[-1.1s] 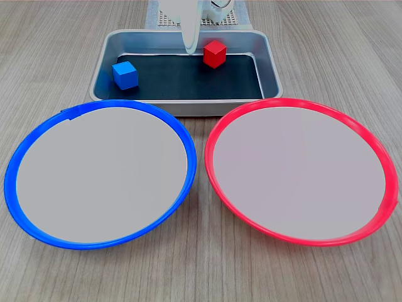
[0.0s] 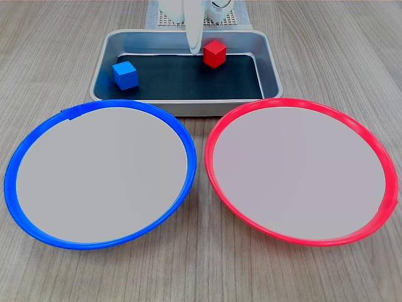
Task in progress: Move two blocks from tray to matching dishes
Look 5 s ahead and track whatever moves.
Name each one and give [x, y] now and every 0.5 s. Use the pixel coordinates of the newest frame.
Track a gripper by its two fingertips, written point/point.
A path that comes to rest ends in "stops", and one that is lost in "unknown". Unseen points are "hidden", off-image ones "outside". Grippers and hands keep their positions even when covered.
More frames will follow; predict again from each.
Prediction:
red cube: [215, 54] [215, 54] [213, 54] [231, 82] [282, 152] [313, 194] stops
blue cube: [125, 75] [125, 75] [125, 75] [125, 75] [125, 75] [125, 75] [125, 75] [125, 75] [129, 73] [133, 81] [117, 125]
white robot gripper: [193, 50]/[195, 53] [203, 37]/[190, 35] [221, 50]/[195, 41] [225, 65]/[208, 56] [236, 86]/[224, 78] [189, 69]/[187, 65] [103, 37]/[115, 30] [103, 61]/[120, 43] [120, 73]/[134, 56] [125, 85]/[136, 73] [125, 118]/[136, 102]

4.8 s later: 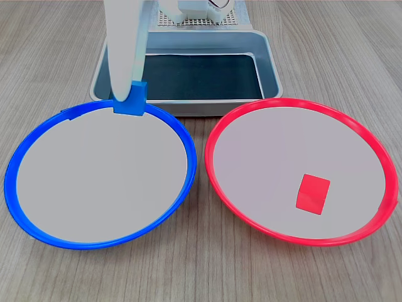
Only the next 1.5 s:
blue cube: [130, 98] [97, 165] [95, 161] [95, 161]
white robot gripper: [121, 101]/[135, 91] [133, 143]/[137, 117] outside [189, 49]/[191, 53]

